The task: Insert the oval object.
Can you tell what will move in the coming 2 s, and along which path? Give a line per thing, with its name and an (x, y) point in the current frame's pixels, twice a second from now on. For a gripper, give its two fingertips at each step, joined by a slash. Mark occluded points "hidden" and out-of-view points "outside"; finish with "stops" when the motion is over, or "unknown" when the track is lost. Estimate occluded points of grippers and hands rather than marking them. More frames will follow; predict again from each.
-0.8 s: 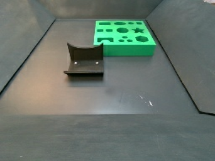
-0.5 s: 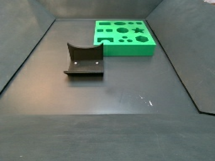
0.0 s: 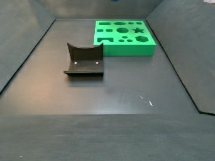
blue oval peg: (115, 0) (115, 2) (113, 4) (119, 12) (124, 14)
robot gripper: outside outside (115, 2)/(114, 0) (119, 11)/(119, 9) (124, 13)/(124, 11)

